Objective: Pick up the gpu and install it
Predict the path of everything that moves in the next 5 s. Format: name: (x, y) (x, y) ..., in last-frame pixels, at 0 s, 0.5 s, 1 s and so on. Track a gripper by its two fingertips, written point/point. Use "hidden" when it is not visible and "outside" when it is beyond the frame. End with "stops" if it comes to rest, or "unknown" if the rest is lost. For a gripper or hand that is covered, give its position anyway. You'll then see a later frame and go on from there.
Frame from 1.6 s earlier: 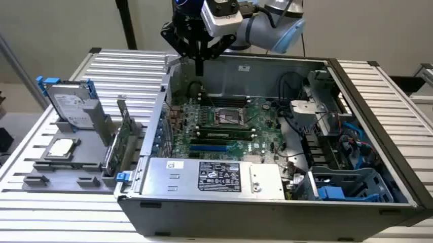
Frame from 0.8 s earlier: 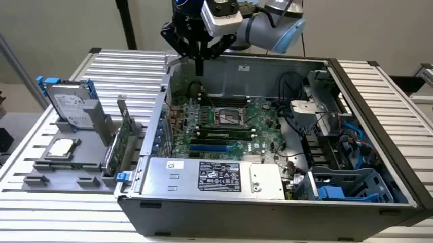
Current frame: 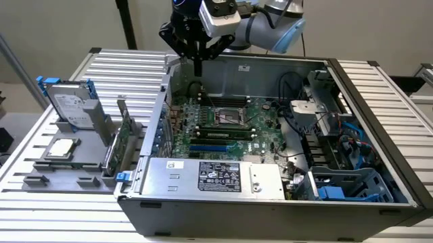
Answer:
gripper: (198, 74)/(198, 74) (187, 76)/(187, 76) (169, 79)/(169, 79) (149, 83)/(149, 83) (138, 86)/(138, 86) (126, 89)/(126, 89) (114, 92)/(114, 92) (104, 95)/(104, 95) (98, 97)/(98, 97) stops

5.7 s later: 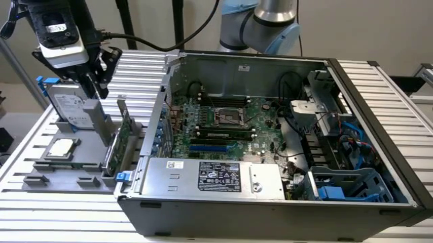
gripper: (119, 92)/(73, 90) (119, 93)/(73, 91) (121, 99)/(76, 97) (123, 103)/(78, 101) (124, 107)/(80, 104) (125, 111)/(83, 109) (128, 120)/(87, 118) (129, 123)/(89, 121) (130, 126)/(90, 124) (131, 130)/(92, 128) (132, 134)/(93, 132)

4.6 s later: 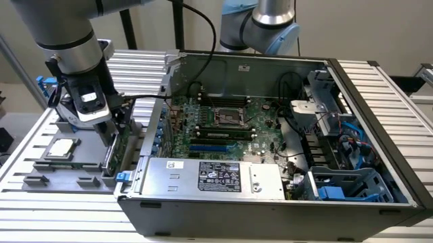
gripper: (132, 130)/(92, 128) (132, 135)/(93, 133) (133, 140)/(95, 138) (133, 140)/(95, 138) (133, 142)/(96, 139) (133, 141)/(96, 138) (133, 141)/(96, 138) (133, 141)/(96, 138) (116, 143)/(116, 143) stops

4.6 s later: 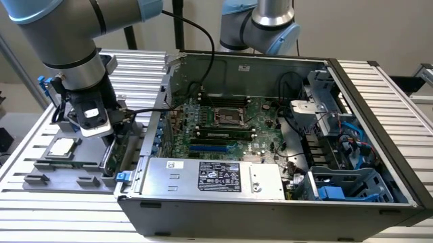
graphics card: (117, 141) (116, 139) (116, 137) (115, 134) (114, 132) (111, 126) (108, 120) (105, 113) (102, 107) (108, 99) (117, 90)
gripper: (116, 143)/(116, 143) (116, 143)/(116, 143) (116, 143)/(116, 143) (116, 142)/(116, 142) (113, 135)/(113, 135) (110, 128)/(110, 128) (104, 116)/(104, 116) (101, 108)/(101, 108) (100, 98)/(100, 98) (106, 87)/(106, 87) (116, 77)/(116, 77)

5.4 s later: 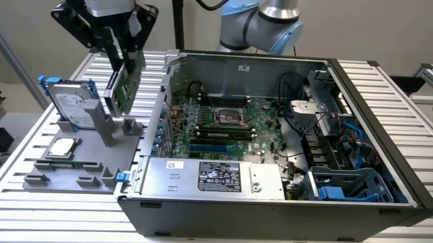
graphics card: (125, 84) (140, 82) (156, 83) (172, 86) (188, 90) (204, 92) (218, 94) (226, 96) (231, 97) stops
gripper: (126, 69)/(126, 69) (140, 67)/(140, 67) (155, 68)/(155, 68) (172, 69)/(172, 69) (188, 74)/(188, 74) (204, 78)/(204, 78) (221, 80)/(221, 80) (231, 84)/(231, 84) stops

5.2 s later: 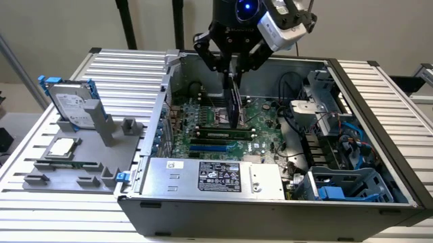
graphics card: (232, 97) (232, 98) (231, 98) (231, 99) (230, 99) (229, 100) (228, 100) (227, 101) (226, 101) (225, 103) (223, 104)
gripper: (231, 85)/(231, 85) (231, 86)/(231, 86) (230, 87)/(230, 87) (229, 88)/(229, 88) (229, 90)/(229, 90) (229, 91)/(229, 91) (228, 93)/(228, 93) (227, 95)/(227, 95) (227, 96)/(227, 96) (226, 98)/(226, 98) (226, 100)/(226, 100)

